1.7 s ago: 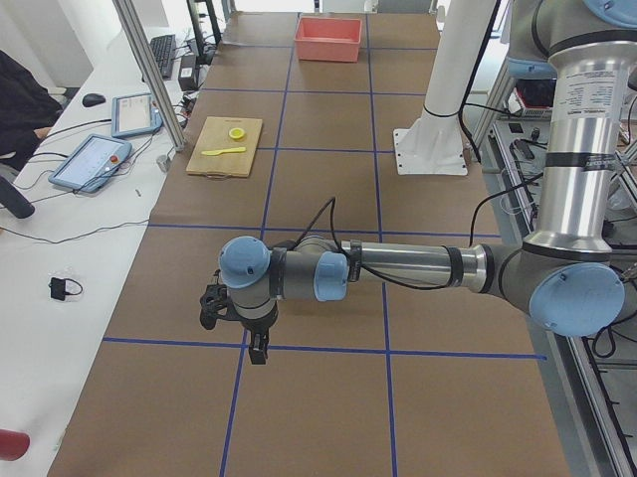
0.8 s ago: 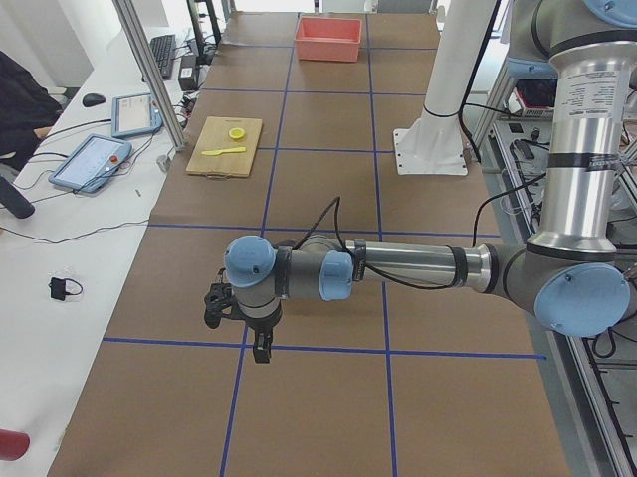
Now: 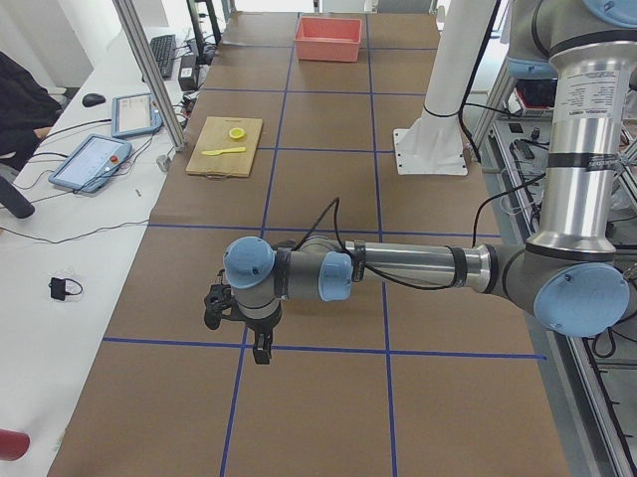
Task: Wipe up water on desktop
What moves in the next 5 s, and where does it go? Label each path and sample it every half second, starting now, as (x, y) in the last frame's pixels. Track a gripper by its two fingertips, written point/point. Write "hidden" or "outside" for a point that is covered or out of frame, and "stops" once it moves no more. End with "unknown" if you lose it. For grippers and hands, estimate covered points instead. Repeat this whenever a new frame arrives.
robot's left gripper: (267, 356)/(271, 318) (266, 355)/(270, 318) (265, 354)/(269, 317) (262, 351)/(267, 314) (261, 348)/(267, 311) (258, 343)/(265, 306) (255, 334)/(263, 299) (253, 297)/(255, 263) (260, 281)/(260, 249) (269, 271)/(267, 243) (278, 271)/(277, 246)

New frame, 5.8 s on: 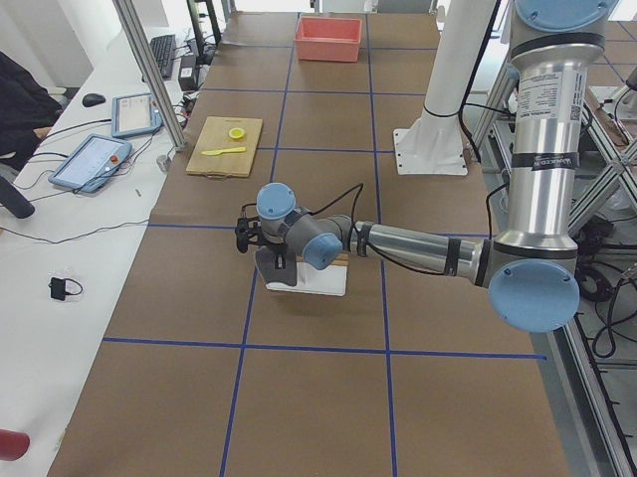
dark gray cloth: (277, 265) (277, 265) (277, 265) (277, 265) (277, 265) (278, 264) (277, 263) (274, 262) (267, 250) (260, 229) (261, 193)
robot's left gripper: (281, 258)/(281, 258) (281, 260)/(281, 254) (280, 269)/(280, 242) (281, 268)/(281, 244) (284, 268)/(284, 246) (286, 260)/(286, 253) (289, 259)/(289, 254) (288, 258)/(288, 257) (278, 253)/(278, 251) (263, 213)/(262, 211) (257, 168)/(256, 167)

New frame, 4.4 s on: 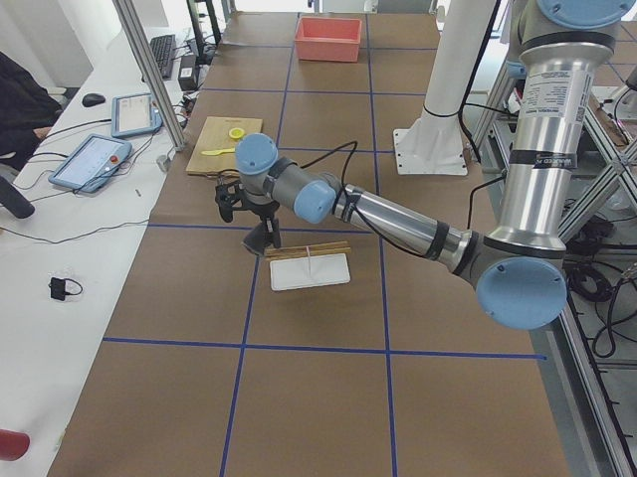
dark gray cloth: (260, 238) (261, 203) (262, 167) (272, 145) (286, 127) (299, 111) (307, 102) stops
robot's left gripper: (268, 226)/(268, 224) (255, 177)/(255, 176) (264, 151)/(264, 150) (279, 131)/(278, 130) (292, 115)/(291, 114) (304, 99)/(303, 98) (312, 91)/(311, 90) stops
robot's right gripper: (310, 8)/(311, 3) (307, 11)/(306, 5) (299, 16)/(294, 10) (303, 32)/(292, 28) (310, 56)/(295, 52) (319, 80)/(302, 75) (323, 86)/(305, 81) (324, 86)/(306, 82) (325, 86)/(307, 82) stops

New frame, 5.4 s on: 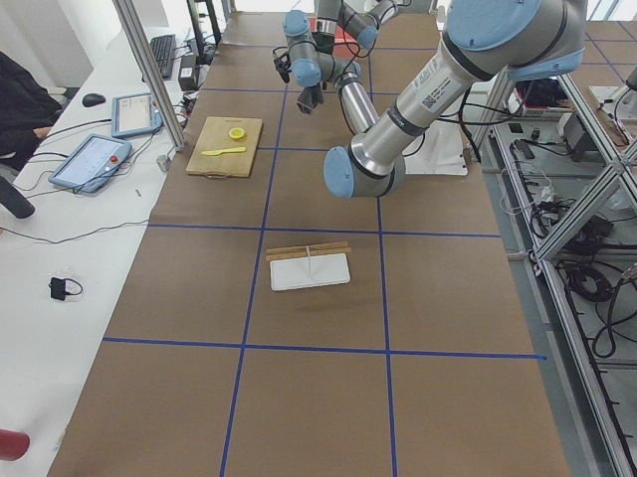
dark gray cloth: (310, 98) (310, 98) (310, 98) (312, 97) (315, 95) (320, 93) (324, 90) (329, 88) (335, 96) (342, 104) (345, 109)
robot's left gripper: (313, 87)/(313, 86) (312, 87)/(312, 86) (313, 87)/(312, 86) (315, 90)/(312, 83) (298, 93)/(289, 73) (281, 105)/(272, 82) (261, 117)/(256, 93) (255, 152)/(253, 127) (258, 174)/(255, 149) (252, 190)/(252, 164) (250, 191)/(249, 164)
robot's right gripper: (323, 89)/(312, 87) (322, 90)/(314, 88) (318, 89)/(317, 89) (318, 89)/(318, 89) (321, 75)/(321, 75) (320, 54)/(319, 53) (319, 49)/(319, 49) (326, 67)/(325, 67) (328, 88)/(327, 88) (340, 110)/(340, 110) (335, 110)/(335, 110)

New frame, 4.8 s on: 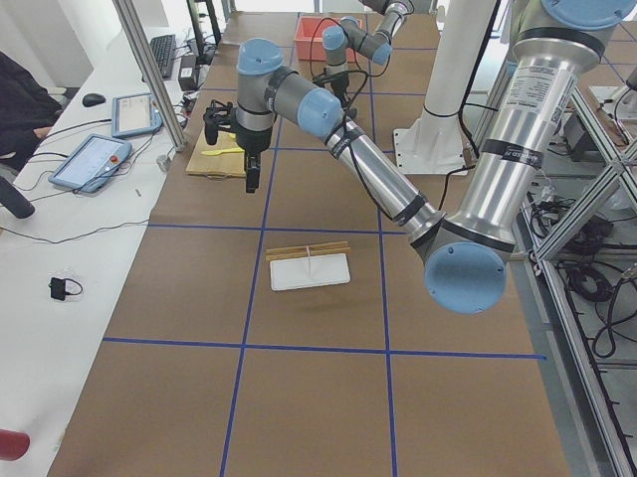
dark gray cloth: (345, 109) hidden hidden hidden hidden hidden (353, 103) (335, 102) (316, 91) (300, 75) (288, 59)
robot's right gripper: (343, 113)/(343, 113) (319, 102)/(319, 102) (302, 86)/(301, 86) (308, 90)/(308, 89) (337, 94)/(336, 94) (364, 95)/(364, 95) (356, 102)/(356, 102) (328, 103)/(327, 102) (303, 96)/(303, 96) (282, 81)/(282, 81) (286, 45)/(286, 44)

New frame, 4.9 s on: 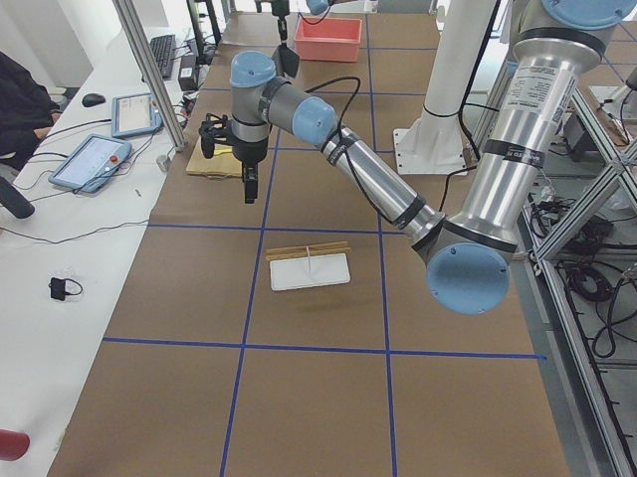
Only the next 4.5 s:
dark gray cloth: (286, 62) (302, 45) (318, 28) (331, 16) (330, 27) (328, 38) stops
robot's left gripper: (249, 202)/(247, 176) (250, 201)/(248, 175) (250, 199)/(249, 172) (250, 197)/(249, 171) (250, 198)/(249, 171) (244, 212)/(242, 185) (246, 281)/(253, 249) (267, 333)/(272, 297) (284, 357)/(286, 319) (289, 359)/(289, 322)
robot's right gripper: (284, 50)/(284, 50) (305, 10)/(305, 10) outside (332, 2)/(332, 2) (333, 6)/(331, 1) (322, 4)/outside (314, 3)/outside stops

